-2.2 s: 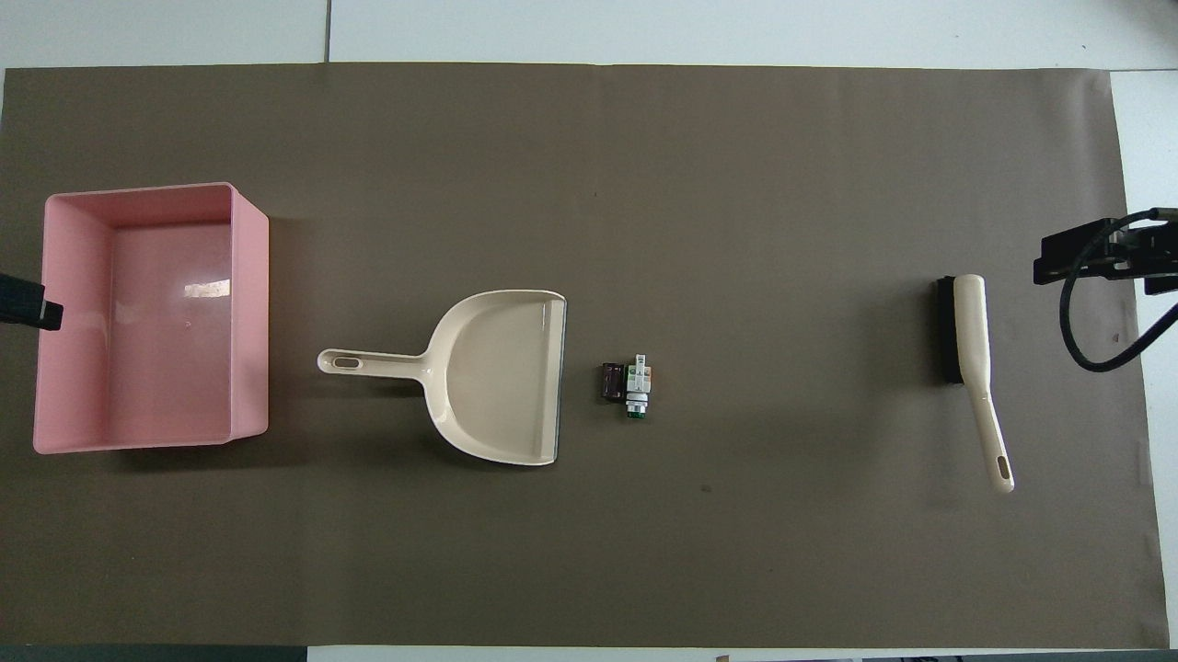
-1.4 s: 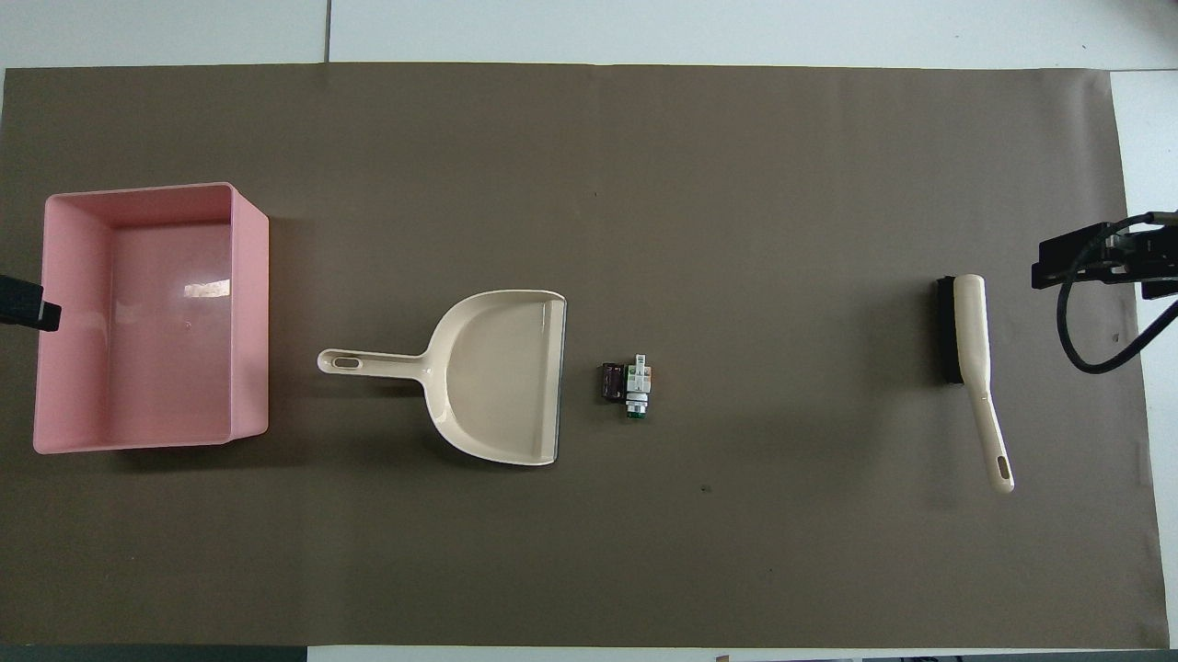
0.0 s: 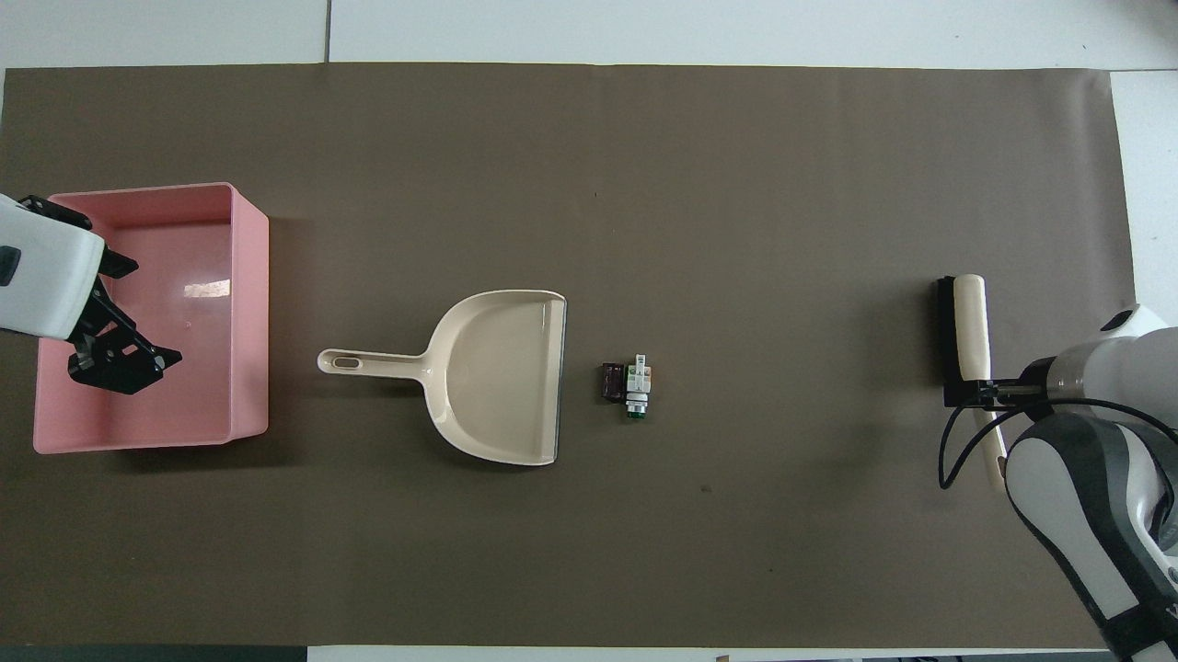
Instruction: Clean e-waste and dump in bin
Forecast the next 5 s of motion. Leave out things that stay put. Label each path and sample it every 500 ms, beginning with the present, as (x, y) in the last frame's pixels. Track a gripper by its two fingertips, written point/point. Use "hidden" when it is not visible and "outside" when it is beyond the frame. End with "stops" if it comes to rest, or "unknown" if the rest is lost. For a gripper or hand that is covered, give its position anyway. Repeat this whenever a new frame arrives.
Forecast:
beige brush with black bristles: (974, 371) (974, 371) (974, 371) (974, 371) (969, 373) (913, 367) (802, 364) (716, 384) (644, 413) (546, 430) (585, 415)
green-tipped push-button switch: (639, 386) (639, 386) (639, 386) (639, 386) (639, 386) (639, 386) (639, 386) (639, 386) (593, 404) (501, 438) (482, 434)
robot's left gripper: (157, 353)/(114, 270) (214, 373)/(195, 287) (260, 379)/(246, 300) (348, 393)/(338, 321) (400, 396)/(392, 332) (403, 389)/(396, 341) (402, 373)/(398, 349) (392, 381)/(389, 357) (404, 385)/(406, 360) stops
robot's right gripper: (1024, 398)/(952, 396) (1026, 417)/(957, 413) (1020, 425)/(952, 421) (1005, 425)/(959, 422) (991, 421)/(972, 420) (945, 406)/(925, 409) (798, 420)/(777, 421) (733, 422)/(714, 423) (688, 465)/(669, 470) (557, 485)/(539, 491) (576, 491)/(556, 496)

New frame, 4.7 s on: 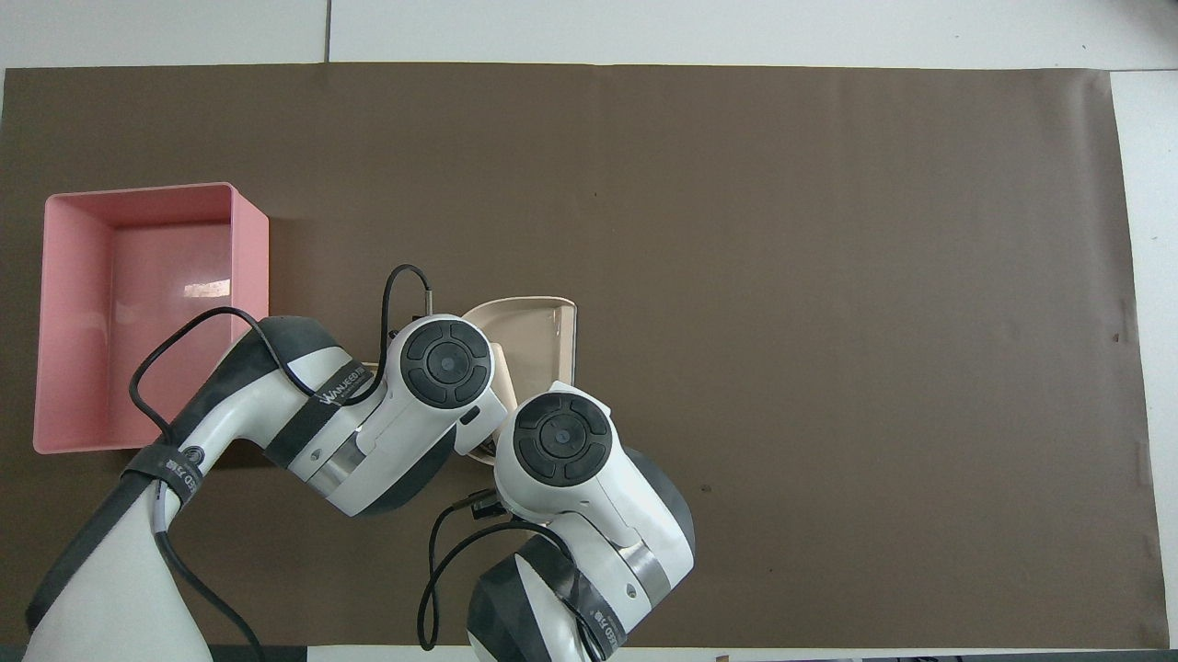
beige dustpan: (479, 383) (474, 377) (404, 339) (248, 283) (126, 267) (53, 295) (47, 311) (36, 311) (32, 312) (125, 313) (320, 347)
beige brush with black bristles: (525, 434) (645, 397) (836, 357) (930, 356) (965, 361) (962, 373) stops
green-tipped push-button switch: (482, 438) (482, 431) (410, 393) (256, 342) (129, 328) (37, 348) (48, 358) (153, 350) (193, 346) (193, 346) hidden
small black capacitor: hidden (475, 370) (391, 332) (236, 279) (115, 264) (44, 287) hidden hidden hidden hidden hidden
robot's left gripper: (411, 385)/(413, 360) (408, 381)/(409, 357) (333, 347)/(335, 321) (159, 292)/(160, 264) outside outside outside outside outside outside (228, 348)/(232, 318)
robot's right gripper: (538, 494)/(520, 500) (662, 471)/(641, 475) (854, 409)/(833, 408) (970, 397)/(951, 397) (984, 415)/(966, 416) (995, 418)/(957, 420) (1053, 344)/(975, 351) (1153, 291)/(1055, 280) outside/(1103, 270) outside/(1089, 272) outside/(1099, 274)

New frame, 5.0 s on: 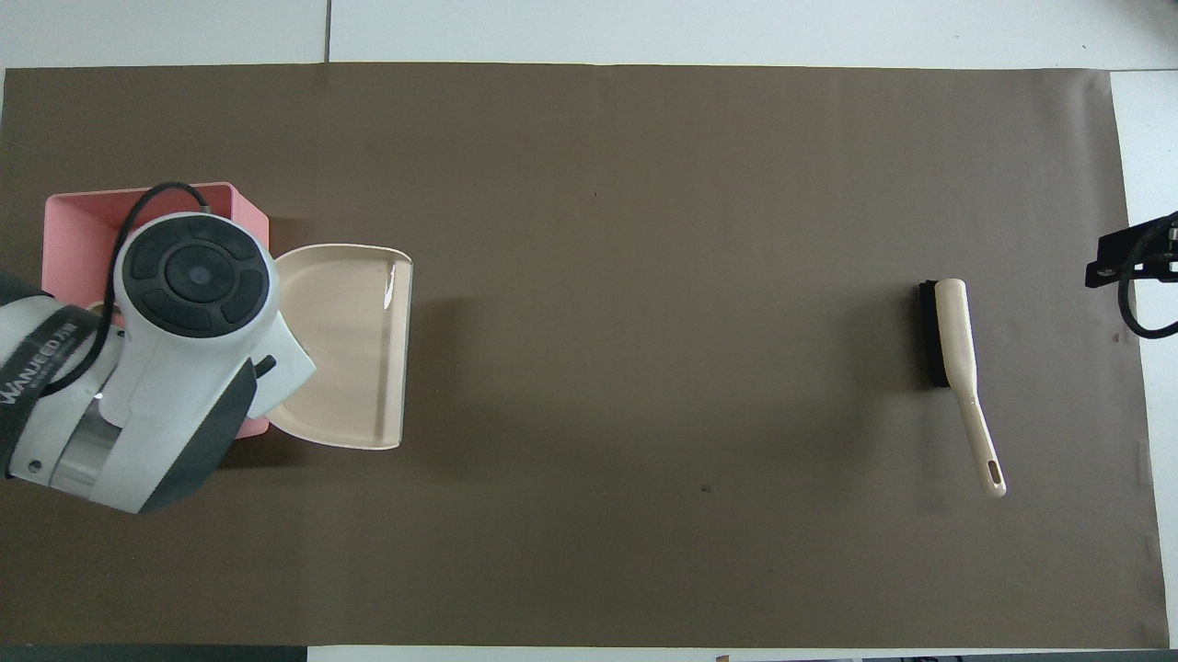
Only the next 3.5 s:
beige dustpan: (306, 342) (441, 384) (469, 391) (477, 395) stops
robot's left gripper: (204, 343)/(208, 313) (378, 386)/(381, 360) (403, 390)/(406, 366) (409, 394)/(411, 368) (359, 404)/(341, 337) (310, 385)/(240, 350) (189, 297)/(100, 300) (90, 278)/outside
robot's right gripper: outside/(1098, 274) outside/(1081, 284) outside/(1074, 286) outside/(1074, 288) (1174, 303)/(1066, 289) stops

